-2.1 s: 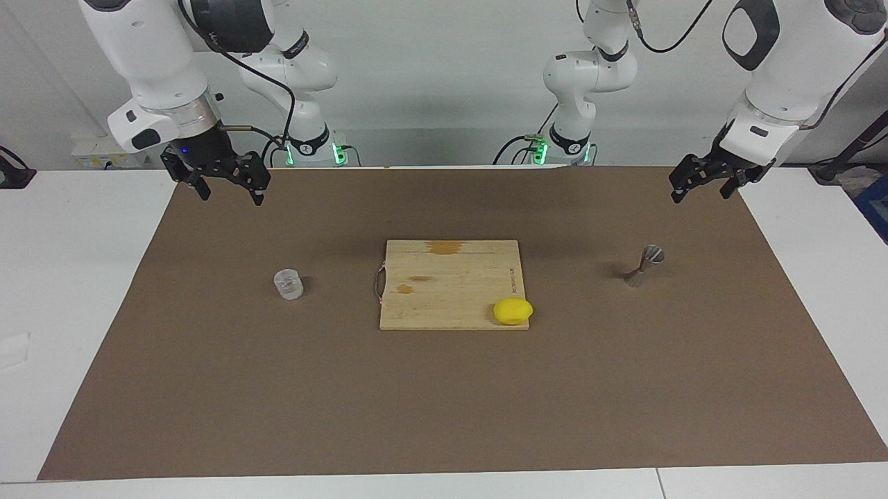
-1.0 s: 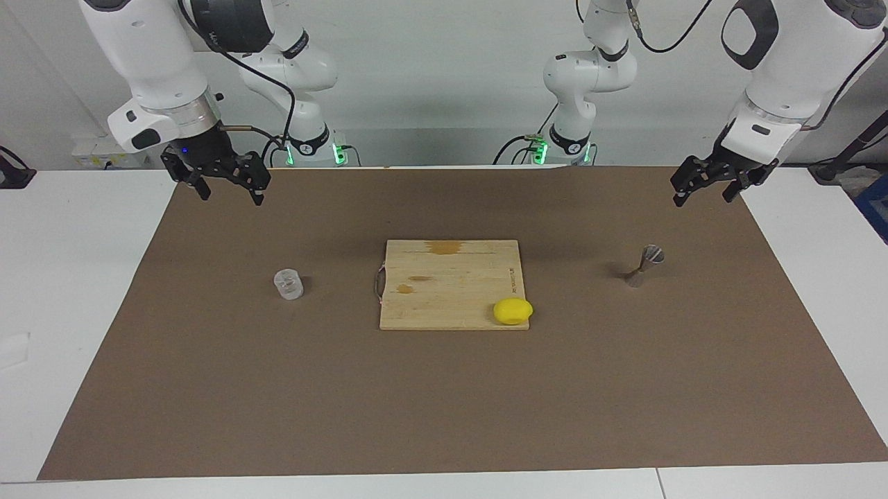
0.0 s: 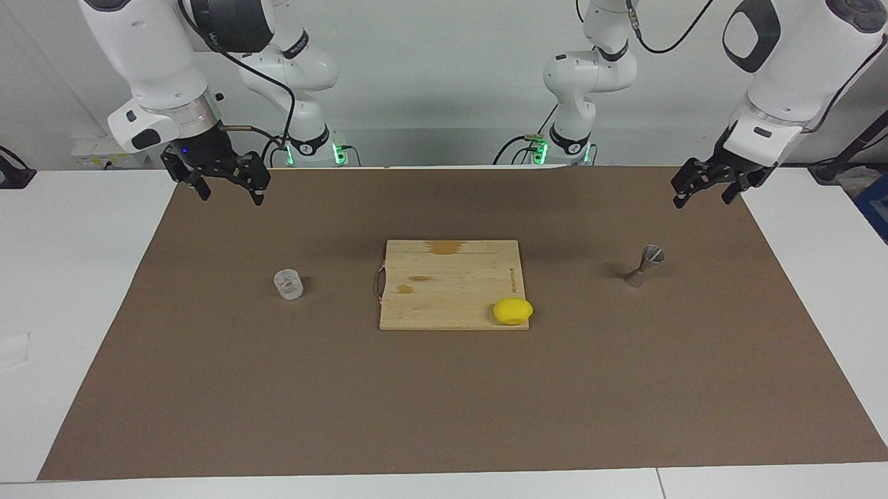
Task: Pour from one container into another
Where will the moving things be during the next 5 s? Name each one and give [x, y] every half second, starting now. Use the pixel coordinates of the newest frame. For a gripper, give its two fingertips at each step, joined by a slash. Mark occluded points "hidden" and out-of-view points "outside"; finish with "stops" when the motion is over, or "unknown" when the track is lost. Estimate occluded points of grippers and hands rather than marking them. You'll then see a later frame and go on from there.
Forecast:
robot's left gripper: [683, 204]/[727, 199] [720, 213]/[760, 219] [711, 236]/[744, 256] [705, 242]/[726, 275] [668, 237]/[682, 274] [665, 245]/[683, 280] [658, 239]/[675, 273] [645, 238]/[659, 271] [643, 239]/[657, 272] [642, 245]/[651, 266] [639, 246]/[646, 264]

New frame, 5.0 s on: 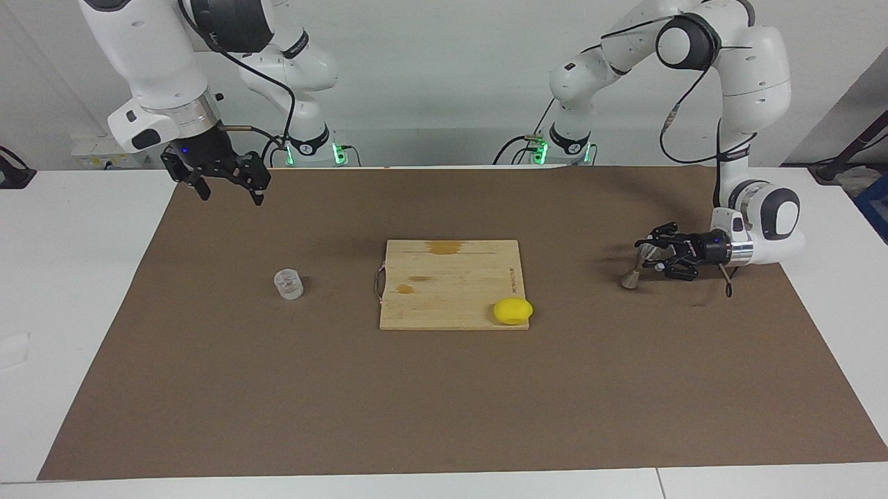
metal jigger: [638, 268] [596, 266] [546, 263] [494, 264] [444, 266] [417, 266] stops
robot's left gripper: [638, 246]/[645, 264] [596, 242]/[600, 261] [549, 239]/[550, 259] [495, 241]/[496, 262] [434, 247]/[438, 267] [405, 245]/[410, 263] [402, 247]/[408, 264] [403, 249]/[409, 266] [412, 252]/[423, 280] [419, 252]/[432, 284] [453, 248]/[468, 278]

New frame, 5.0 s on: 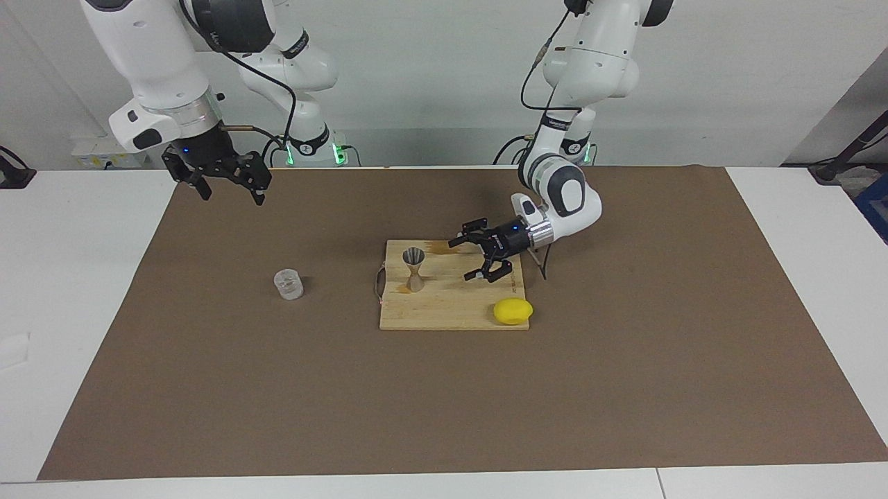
robot's left gripper: [451, 248]/[466, 278] [499, 246]/[511, 275] [589, 233]/[597, 263] [690, 225]/[697, 258] [729, 222]/[743, 260] [717, 199]/[752, 234] [688, 196]/[730, 211] [687, 186]/[731, 190] [699, 186]/[742, 185] [713, 201]/[757, 195] [709, 200]/[754, 194]
robot's right gripper: [209, 196]/[259, 201] [211, 196]/[261, 201] [212, 196]/[262, 200] [215, 194]/[262, 203] [252, 197]/[278, 220] [272, 220]/[274, 255] [251, 247]/[244, 284] [246, 264]/[236, 304] [254, 270]/[244, 309] [255, 275]/[244, 313] [248, 281]/[237, 317]

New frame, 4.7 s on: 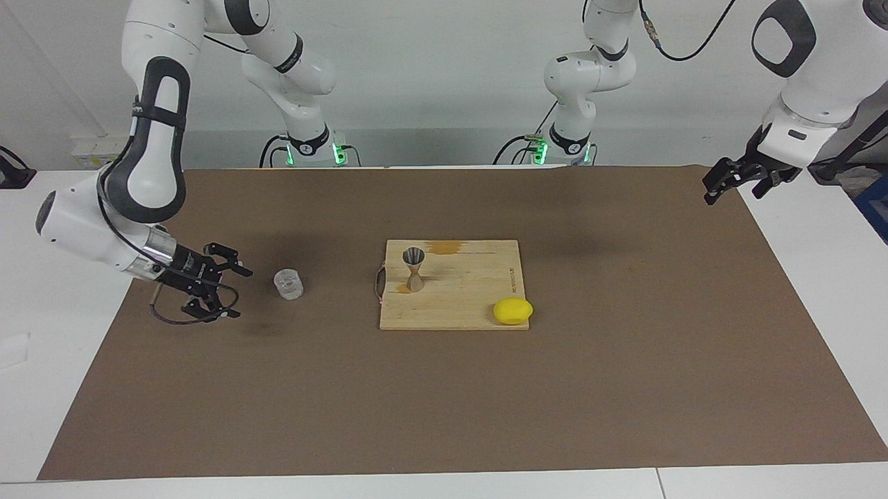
small clear cup: [289, 284] [289, 284] [289, 284] [289, 284] [289, 284] [289, 284] [289, 284] [290, 286] [289, 288] [306, 282] [349, 270]
robot's left gripper: [712, 200]/[756, 194] [708, 200]/[753, 195] [705, 197]/[749, 191] [702, 197]/[746, 192] [688, 197]/[731, 195] [642, 189]/[689, 191] [650, 188]/[697, 190] [660, 189]/[706, 189] [674, 184]/[720, 182] stops
robot's right gripper: [249, 277]/[238, 314] [250, 281]/[239, 317] [264, 279]/[257, 313] [275, 275]/[269, 309] [284, 275]/[279, 309] [286, 274]/[281, 307] [290, 277]/[284, 306] [296, 277]/[291, 304] [297, 282]/[294, 299] [311, 276]/[308, 293] [353, 268]/[354, 286]

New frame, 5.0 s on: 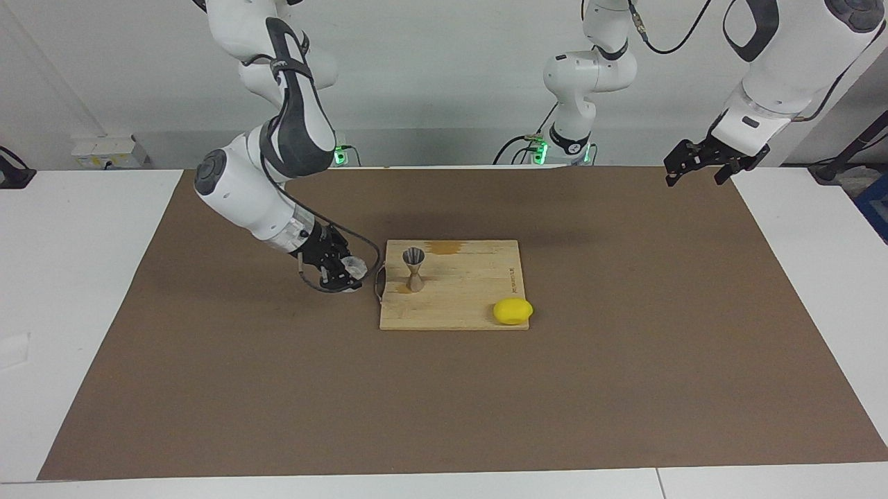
small clear cup: [354, 269] [369, 268] [380, 266] [384, 262] [385, 260] [387, 258] [369, 263] [351, 269] [332, 274] [308, 288] [302, 292]
robot's right gripper: [356, 268]/[357, 286] [381, 262]/[384, 280] [386, 258]/[392, 275] [392, 253]/[401, 269] [392, 253]/[402, 268] [391, 253]/[401, 268] [392, 253]/[400, 269] [383, 256]/[389, 273] [337, 272]/[337, 291] [319, 281]/[316, 300] [312, 286]/[307, 303]

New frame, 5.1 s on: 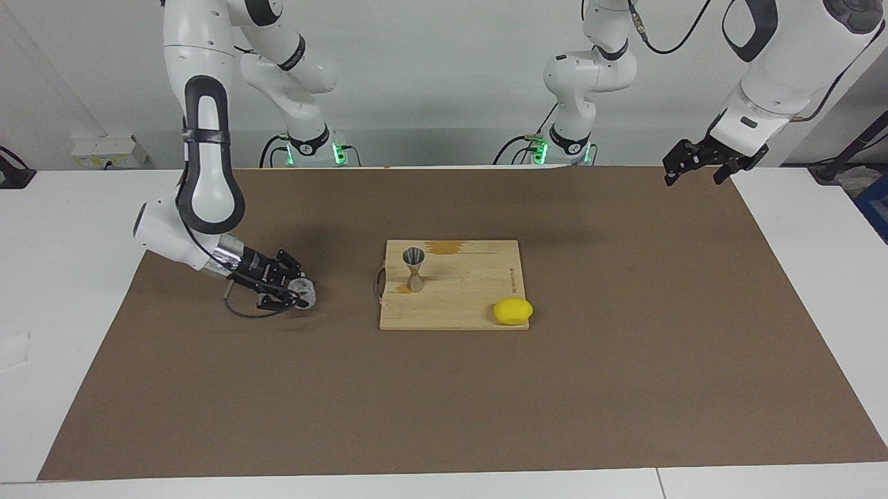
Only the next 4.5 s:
robot's right gripper: [311, 287]/[307, 304] [307, 275]/[298, 308] [282, 260]/[281, 290] [276, 249]/[294, 271] [252, 236]/[290, 248] [231, 215]/[278, 224] [223, 204]/[271, 213] [213, 197]/[261, 207] stops

